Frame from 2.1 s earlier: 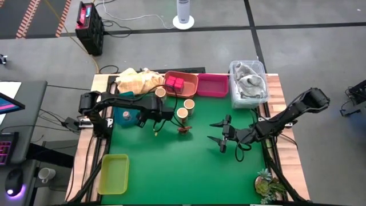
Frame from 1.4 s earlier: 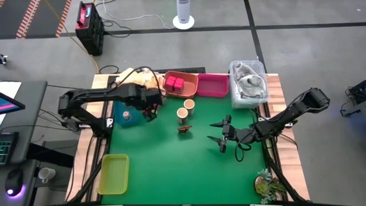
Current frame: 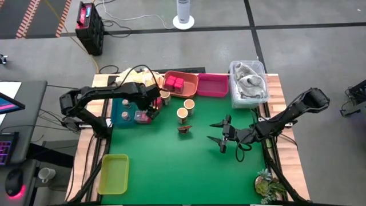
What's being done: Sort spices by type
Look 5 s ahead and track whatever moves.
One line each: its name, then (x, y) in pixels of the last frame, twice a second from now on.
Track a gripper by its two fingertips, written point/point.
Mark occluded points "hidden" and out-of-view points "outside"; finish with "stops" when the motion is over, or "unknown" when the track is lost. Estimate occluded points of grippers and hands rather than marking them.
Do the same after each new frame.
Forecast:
spice jar with pink lid: (142, 117) (142, 117) (142, 117) (142, 117) (143, 121) (158, 127) (169, 137) (171, 140) (172, 142) (173, 145) (174, 147)
robot's left gripper: (146, 108)/(152, 114) (147, 112)/(150, 121) (146, 110)/(147, 123) (144, 113)/(143, 126) (144, 119)/(144, 129) (159, 121)/(160, 131) (172, 134)/(172, 146) (175, 137)/(175, 148) (174, 143)/(173, 154) (177, 144)/(176, 155) (179, 143)/(178, 154)
robot's right gripper: (207, 137)/(210, 125) (207, 136)/(210, 125) (207, 136)/(210, 125) (207, 136)/(210, 125) (207, 137)/(210, 126) (202, 143)/(204, 131) (184, 150)/(186, 138) (184, 156)/(184, 143) (180, 155)/(179, 143) (182, 156)/(182, 144) (183, 156)/(183, 144)

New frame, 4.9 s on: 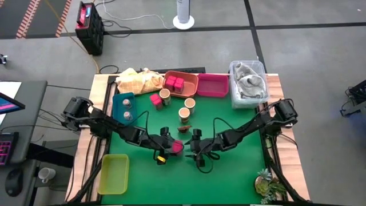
robot's left gripper: (178, 143)/(177, 155) (179, 141)/(178, 154) (180, 140)/(179, 154) (179, 135)/(180, 149) (171, 139)/(176, 150) (168, 142)/(174, 152) (168, 145)/(175, 155) (166, 141)/(174, 151) (167, 141)/(174, 150) (163, 137)/(168, 148) (167, 133)/(174, 145)
robot's right gripper: (185, 157)/(185, 145) (181, 154)/(181, 142) (183, 154)/(182, 142) (189, 148)/(190, 136) (185, 158)/(185, 147) (178, 163)/(177, 151) (190, 151)/(191, 140) stops

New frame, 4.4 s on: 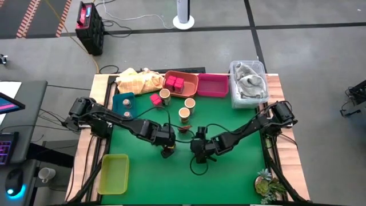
spice jar with pink lid: hidden (167, 145) hidden hidden hidden hidden hidden (181, 72) (182, 76) (185, 82) (187, 88)
robot's left gripper: (162, 137)/(169, 148) (167, 132)/(173, 144) (168, 135)/(174, 147) (164, 135)/(170, 147) (165, 133)/(169, 142) (167, 129)/(170, 137) (171, 104)/(175, 112) (177, 68)/(182, 73) (183, 73)/(189, 77) (184, 77)/(190, 81) (182, 79)/(188, 84)
robot's right gripper: (191, 149)/(192, 138) (191, 149)/(192, 138) (190, 149)/(191, 138) (190, 149)/(191, 138) (193, 149)/(194, 137) (199, 143)/(201, 131) (202, 135)/(206, 124) stops

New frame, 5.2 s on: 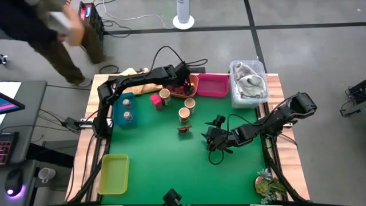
bundle of cinnamon sticks: (184, 129) (184, 129) hidden hidden hidden hidden hidden hidden hidden (125, 182) (119, 178)
robot's left gripper: (182, 79)/(190, 86) (191, 85)/(194, 96) (191, 116)/(190, 128) (189, 120)/(188, 132) (184, 124)/(184, 134) (182, 129)/(182, 129) (161, 145)/(161, 145) (143, 165)/(143, 165) (129, 180)/(129, 180) (114, 184)/(114, 184) (108, 174)/(108, 174)
robot's right gripper: (201, 133)/(205, 123) (202, 134)/(206, 123) (208, 135)/(213, 124) (209, 134)/(214, 123) (209, 134)/(214, 123) (209, 134)/(214, 123) (209, 130)/(214, 119) (204, 127)/(209, 116) (199, 128)/(203, 116) (200, 136)/(203, 124) (199, 136)/(203, 124)

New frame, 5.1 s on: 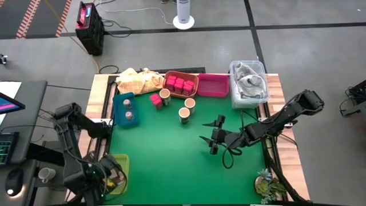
bundle of cinnamon sticks: (118, 177) (115, 173) (113, 170) (117, 170) stops
robot's left gripper: (107, 170)/(107, 170) (103, 164)/(103, 164) (104, 164)/(104, 164) (111, 167)/(111, 167) (112, 171)/(113, 172) (113, 166)/(117, 172) (129, 143)/(134, 150) (145, 117)/(150, 124) (150, 104)/(152, 111) (153, 94)/(154, 102) (177, 101)/(179, 109)
robot's right gripper: (199, 136)/(203, 124) (199, 136)/(203, 124) (199, 136)/(203, 124) (200, 136)/(203, 124) (199, 136)/(203, 124) (199, 136)/(203, 124) (200, 136)/(203, 124) (201, 137)/(204, 125) (200, 142)/(202, 130) (198, 144)/(200, 132) (193, 129)/(197, 118)

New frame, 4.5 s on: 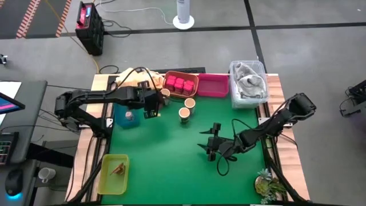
robot's left gripper: (152, 94)/(154, 102) (176, 100)/(178, 108) (172, 93)/(175, 101) (158, 86)/(162, 94) (155, 94)/(159, 101) (150, 92)/(154, 100) (151, 93)/(155, 100) (153, 97)/(156, 105) (154, 102)/(156, 110) stops
robot's right gripper: (197, 144)/(200, 132) (194, 131)/(197, 120) (187, 121)/(190, 110) (172, 117)/(174, 105) (176, 118)/(178, 107) (187, 133)/(188, 122) (195, 137)/(196, 126) (198, 138)/(198, 127) (199, 127)/(199, 116) (198, 92)/(201, 82) (197, 82)/(201, 74)

